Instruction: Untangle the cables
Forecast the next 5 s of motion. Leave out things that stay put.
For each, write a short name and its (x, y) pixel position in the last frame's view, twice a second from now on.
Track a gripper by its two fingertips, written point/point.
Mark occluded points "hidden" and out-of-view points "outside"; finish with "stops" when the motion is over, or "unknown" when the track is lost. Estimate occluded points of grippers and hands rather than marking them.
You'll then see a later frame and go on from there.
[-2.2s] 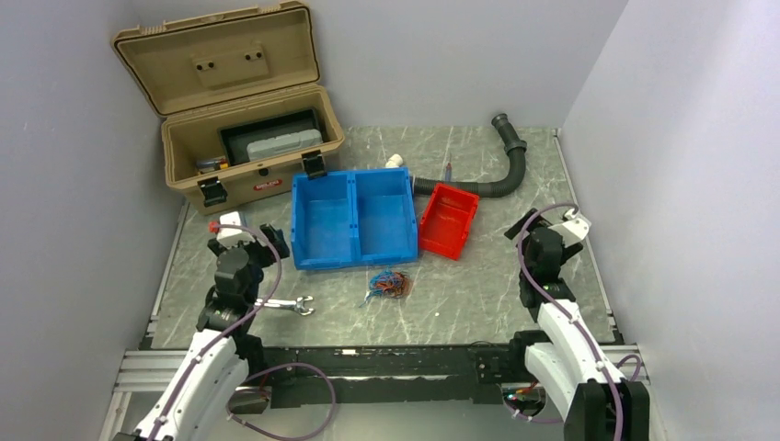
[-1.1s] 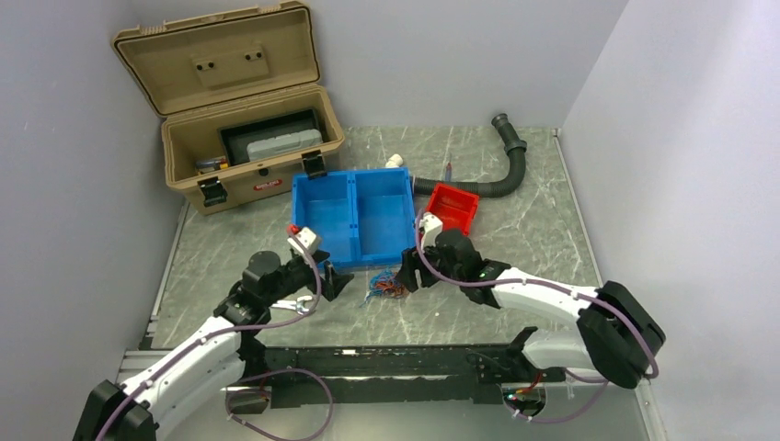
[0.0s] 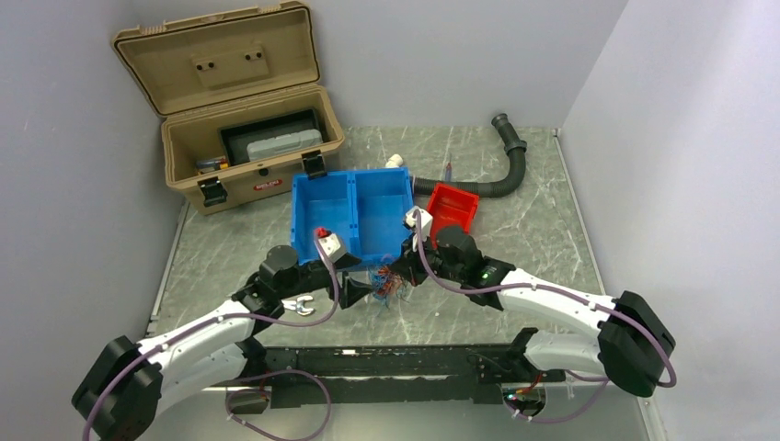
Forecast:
blue cable: (381, 283) (379, 281) (367, 285) (368, 288) (370, 290) (370, 288) (384, 265) (419, 251) (403, 251) (391, 253) (386, 253)
orange cable: (390, 281) (385, 278) (362, 287) (363, 289) (364, 290) (365, 289) (391, 262) (425, 252) (411, 251) (408, 254) (414, 259)
black cable: (388, 283) (384, 280) (361, 290) (363, 291) (364, 291) (365, 291) (387, 265) (422, 252) (409, 254) (406, 259) (410, 264)
robot's left gripper: (362, 261)/(374, 287) (370, 268)/(377, 281) (377, 267)/(377, 267) (379, 267)/(379, 267) (376, 276)/(376, 276) (374, 277)/(374, 277) (364, 268)/(364, 268) (353, 263)/(363, 275) (373, 251)/(386, 273) (390, 253)/(390, 253) (358, 251)/(358, 251)
robot's right gripper: (389, 267)/(389, 266) (386, 264)/(386, 264) (385, 266)/(405, 249) (390, 290)/(407, 276) (383, 291)/(395, 281) (371, 290)/(374, 286) (400, 266)/(400, 266) (436, 254)/(437, 254) (419, 259)/(419, 259) (410, 259)/(410, 259) (462, 254)/(462, 254)

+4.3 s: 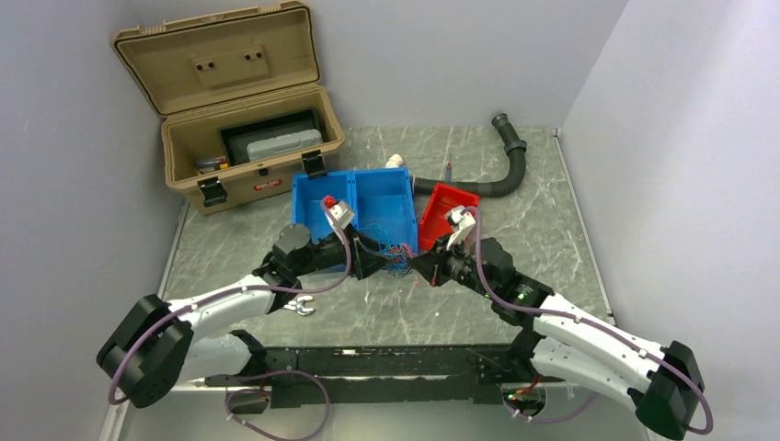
blue cable: (394, 257) (388, 247) (384, 262) (379, 276) (374, 289) (377, 292) (377, 272) (380, 282) (399, 285) (431, 265) (436, 261)
orange cable: (403, 256) (417, 252) (408, 269) (400, 286) (392, 298) (391, 294) (390, 272) (415, 274) (438, 256) (450, 229) (463, 233)
black cable: (401, 259) (413, 258) (406, 273) (398, 287) (391, 297) (389, 294) (389, 272) (414, 274) (436, 256) (449, 231) (462, 234)
blue two-compartment bin: (355, 218) (355, 218) (355, 218) (355, 218) (355, 218) (355, 218) (355, 218) (355, 218) (355, 218) (362, 215) (393, 203)
small red bin: (447, 220) (447, 220) (447, 220) (447, 220) (447, 220) (447, 220) (447, 220) (447, 217) (446, 210) (449, 202) (469, 201)
black corrugated hose: (497, 180) (497, 180) (497, 180) (497, 180) (497, 180) (497, 180) (497, 180) (497, 180) (495, 177) (483, 172) (486, 169)
white pipe fitting: (395, 162) (395, 162) (395, 162) (395, 162) (395, 162) (395, 162) (395, 162) (395, 162) (395, 155) (402, 130) (402, 130)
small red and blue screwdriver: (447, 172) (447, 172) (447, 172) (447, 172) (447, 172) (447, 172) (447, 172) (447, 171) (447, 168) (449, 159) (451, 156)
robot's left gripper: (385, 248)/(393, 259) (370, 247)/(370, 247) (326, 251)/(326, 251) (355, 269)/(355, 269) (353, 276)/(359, 281) (353, 288)/(369, 300) (354, 272)/(374, 287) (326, 260)/(355, 267) (272, 252)/(303, 244) (305, 251)/(311, 250) (345, 237)/(350, 238)
robot's right gripper: (409, 260)/(409, 260) (440, 251)/(440, 251) (494, 260)/(495, 260) (443, 258)/(469, 258) (401, 288)/(419, 279) (398, 293)/(400, 291) (401, 262)/(402, 262) (427, 268)/(428, 267) (448, 238)/(449, 238) (467, 219)/(467, 219) (480, 226)/(481, 226)

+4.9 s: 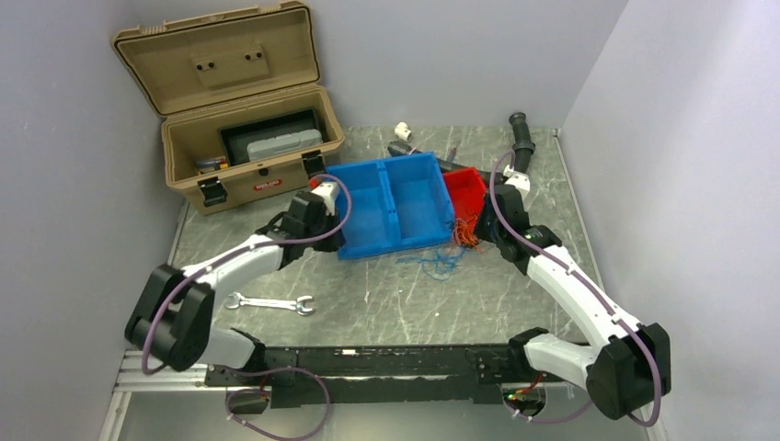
blue cable: (436, 261) (430, 267) (412, 264) (384, 261) (375, 271) (369, 269) (367, 269) (367, 273) (366, 278) (395, 267) (389, 266)
orange cable: (464, 231) (448, 246) (423, 251) (395, 246) (390, 251) (391, 258) (393, 266) (394, 272) (388, 274) (410, 262) (417, 265)
black cable: (463, 233) (447, 246) (423, 251) (395, 247) (391, 253) (392, 263) (394, 272) (388, 276) (388, 278) (385, 267) (380, 262)
blue two-compartment bin: (391, 205) (407, 193) (417, 186) stops
small red bin: (467, 201) (484, 201) (495, 201) stops
black corrugated hose: (485, 169) (497, 168) (505, 167) stops
robot's left gripper: (341, 240)/(345, 241) (361, 212)/(372, 213) (349, 221)/(373, 229) (368, 247)/(381, 260) (362, 243)/(362, 243) (327, 243)/(327, 243) (361, 264)/(361, 264) (369, 268)/(369, 268) (368, 264)/(368, 264) (332, 252)/(332, 252) (305, 258)/(305, 258)
robot's right gripper: (480, 224)/(480, 224) (473, 236)/(474, 236) (432, 241)/(433, 241) (398, 237)/(398, 237) (433, 234)/(434, 234) (491, 237)/(491, 237) (437, 244)/(462, 242) (393, 274)/(406, 259) (389, 269)/(390, 268) (448, 246)/(449, 246) (493, 248)/(494, 248)

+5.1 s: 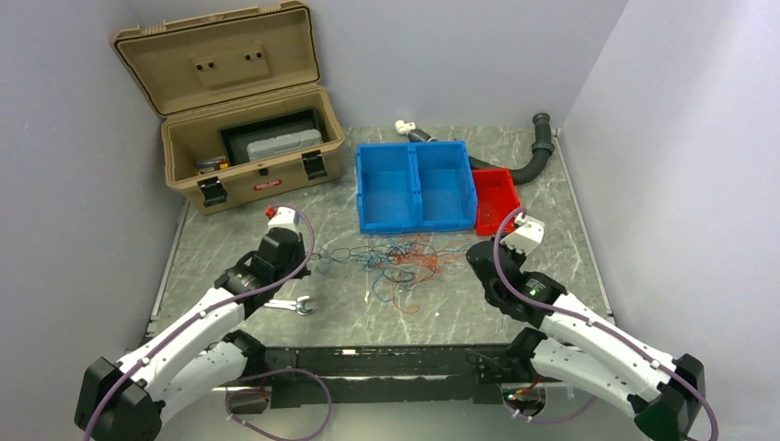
blue cable: (388, 266) (414, 264) (410, 266) (406, 267) (402, 269) (411, 267) (420, 265) (422, 268) (419, 274) stops
orange cable: (418, 266) (435, 270) (433, 278) (431, 286) (431, 297) (436, 291) (441, 283) (442, 280) (439, 283) (434, 284) (430, 277)
black cable: (379, 262) (392, 262) (390, 256) (387, 251) (384, 243) (381, 247) (378, 253) (373, 262) (366, 274) (363, 277) (361, 265)
robot's left gripper: (304, 258)/(304, 258) (271, 259)/(271, 259) (323, 244)/(323, 244) (341, 223)/(341, 223) (322, 176)/(322, 176) (241, 165)/(241, 165) (308, 216)/(308, 216) (306, 244)/(334, 247) (369, 236)/(386, 258) (398, 231)/(398, 231) (373, 220)/(373, 220)
robot's right gripper: (496, 248)/(497, 248) (526, 257)/(527, 257) (448, 251)/(478, 251) (385, 269)/(406, 247) (394, 266)/(407, 259) (450, 258)/(458, 260) (463, 253)/(464, 253) (436, 250)/(437, 249) (418, 254)/(419, 253) (411, 255)/(416, 253) (431, 263)/(433, 263)

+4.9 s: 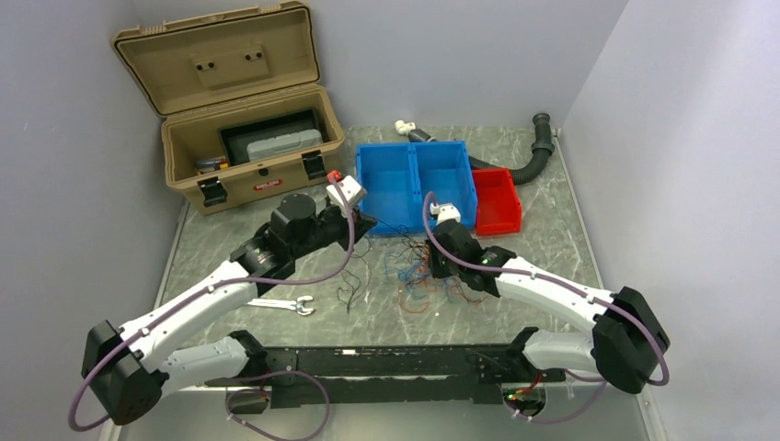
blue cable: (413, 273) (422, 255) (436, 257) stops
orange cable: (427, 279) (462, 256) (469, 261) (467, 271) stops
black cable: (364, 263) (328, 281) (328, 276) (336, 282) (333, 294) (333, 302) stops
robot's left gripper: (375, 220)/(375, 220) (288, 210)/(288, 210) (296, 219)/(296, 219) (322, 258)/(325, 258) (323, 272)/(354, 284) (329, 282)/(358, 297) (346, 287)/(346, 287) (333, 265)/(362, 283) (343, 278)/(369, 300) (335, 275)/(359, 299) (351, 291)/(351, 291)
robot's right gripper: (430, 263)/(432, 262) (480, 253)/(483, 254) (500, 255)/(503, 256) (468, 249)/(496, 257) (459, 245)/(487, 251) stops

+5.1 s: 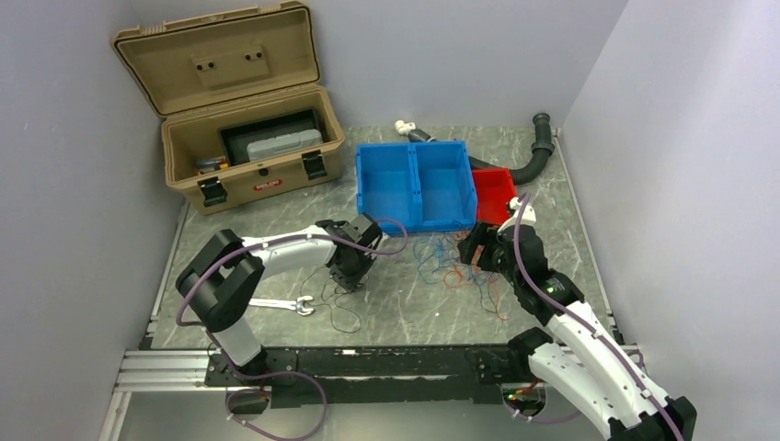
black cable: (336, 300) (353, 275) (367, 278) (381, 283) (385, 287) (382, 284) (381, 281) (381, 278) (381, 275) (384, 276) (376, 267)
robot's left gripper: (351, 290)/(351, 290) (378, 243)/(378, 243) (364, 253)/(369, 256) (342, 269)/(369, 290) (355, 279)/(375, 309) (360, 258)/(379, 287) (378, 256)/(396, 282) (388, 276)/(388, 276) (385, 268)/(385, 268) (398, 274)/(398, 274) (384, 250)/(384, 250)
robot's right gripper: (460, 244)/(487, 248) (461, 243)/(488, 248) (462, 243)/(489, 247) (461, 244)/(488, 248) (460, 245)/(487, 249) (460, 245)/(487, 249) (460, 245)/(487, 249) (460, 245)/(487, 249) (459, 244)/(487, 248) (434, 265)/(453, 264) (412, 288)/(431, 283)

